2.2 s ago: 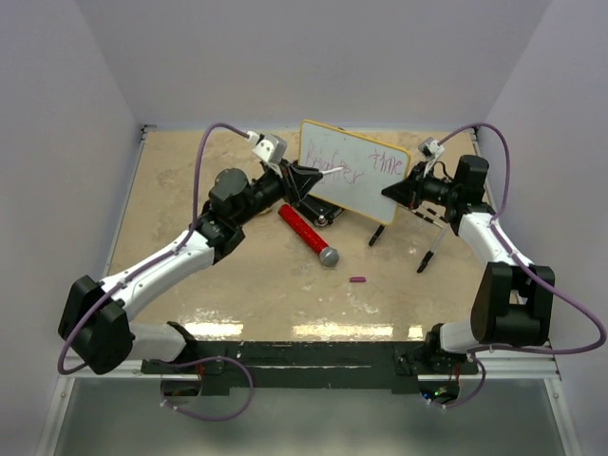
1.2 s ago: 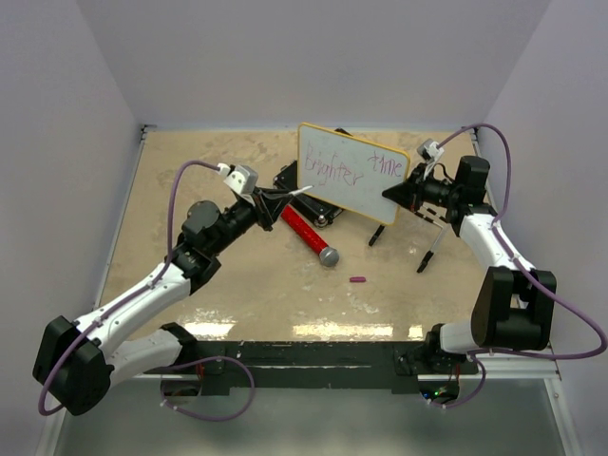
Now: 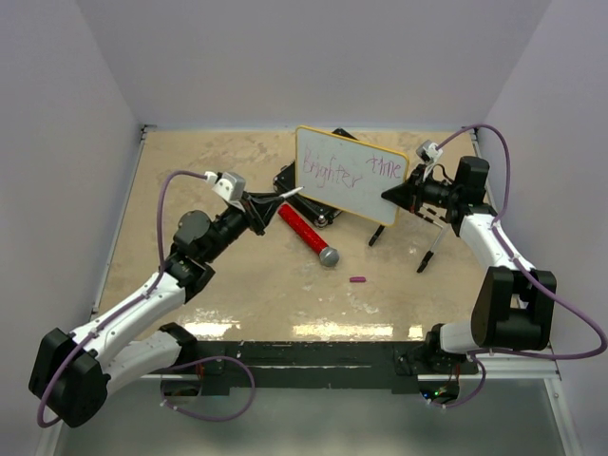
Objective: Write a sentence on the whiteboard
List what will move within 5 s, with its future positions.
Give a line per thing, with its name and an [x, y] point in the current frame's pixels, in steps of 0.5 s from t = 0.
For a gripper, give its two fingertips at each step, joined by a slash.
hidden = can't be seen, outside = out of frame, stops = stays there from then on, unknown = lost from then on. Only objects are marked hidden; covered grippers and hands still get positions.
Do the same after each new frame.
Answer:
white marker pen: [287, 195] [290, 201] [294, 206] [298, 211] [301, 214] [303, 218] [305, 218] [306, 218] [308, 219] [316, 213] [319, 215]
robot's left gripper: [280, 195]/[282, 196] [278, 203]/[280, 204] [287, 209]/[289, 211] [298, 214]/[300, 216] [301, 218]/[303, 219] [299, 217]/[301, 218] [300, 217]/[302, 218] [301, 218]/[303, 220] [304, 219]/[306, 220] [312, 213]/[314, 214] [316, 214]/[317, 216]

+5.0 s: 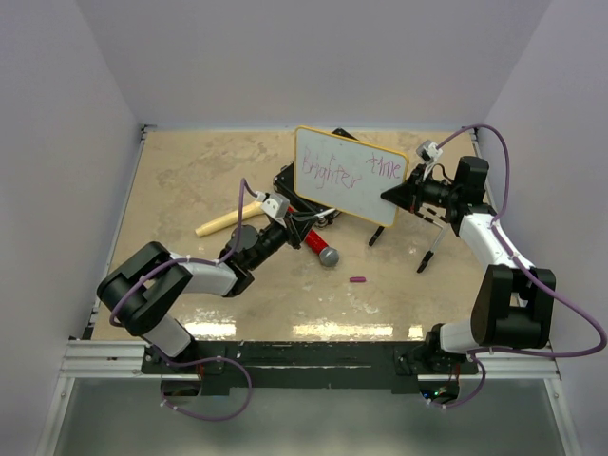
white marker pen: [319, 215] [320, 214] [321, 213] [322, 212] [323, 208] [324, 203] [321, 201] [319, 204] [321, 206] [324, 202] [324, 201]
robot's left gripper: [316, 214]/[318, 216] [316, 212]/[317, 213] [316, 219]/[318, 220] [319, 212]/[321, 213] [321, 205]/[323, 206] [321, 202]/[323, 204] [317, 200]/[319, 201] [317, 204]/[319, 205] [319, 205]/[320, 206] [320, 201]/[322, 202] [321, 199]/[322, 200]

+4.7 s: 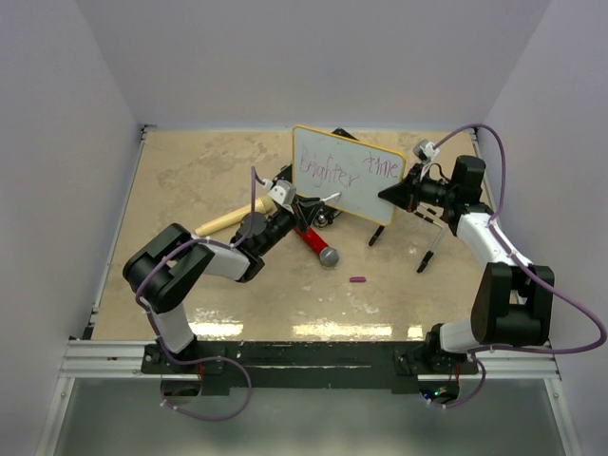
robot's left gripper: [321, 199]/[322, 200] [320, 201]/[322, 203] [320, 206]/[322, 207] [321, 208]/[323, 209] [310, 200]/[312, 201] [306, 206]/[308, 208] [321, 202]/[323, 203] [327, 196]/[329, 197] stops

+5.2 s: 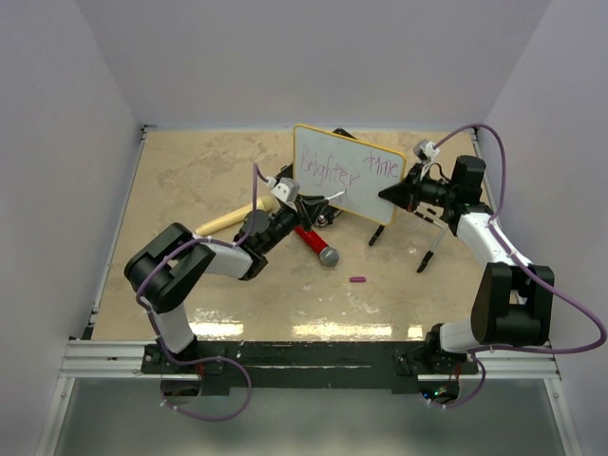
white marker pen: [329, 198] [326, 206] [326, 208] [330, 204] [330, 203] [332, 203] [333, 205] [332, 206] [331, 209] [330, 202] [320, 209]
robot's left gripper: [325, 197]/[327, 199] [324, 205]/[325, 206] [323, 207]/[324, 208] [326, 202]/[328, 203] [326, 202]/[328, 203] [328, 201]/[329, 202] [329, 203]/[330, 205] [328, 205]/[330, 206] [328, 208]/[329, 210] [325, 200]/[327, 202] [310, 214]/[312, 215]

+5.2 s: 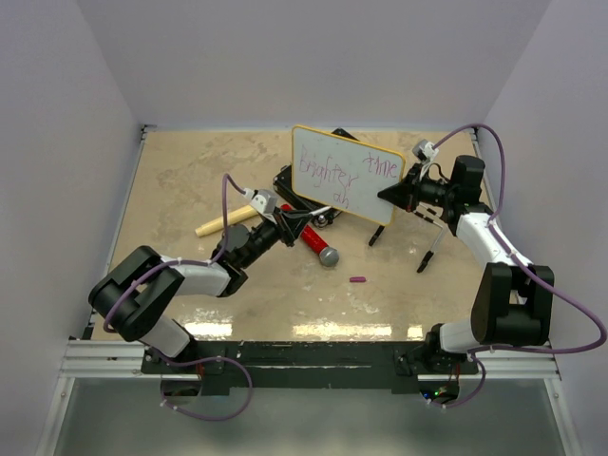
white marker pen: [314, 213] [320, 216] [324, 220] [328, 217] [332, 214] [335, 212] stops
robot's left gripper: [310, 212]/[311, 213] [314, 215]/[316, 217] [318, 220]/[320, 221] [323, 217]/[325, 218] [329, 215]/[331, 216] [333, 210]/[335, 211] [334, 210]/[336, 211] [336, 209]/[338, 210] [334, 205]/[336, 206] [331, 203]/[333, 204] [334, 210]/[335, 211]

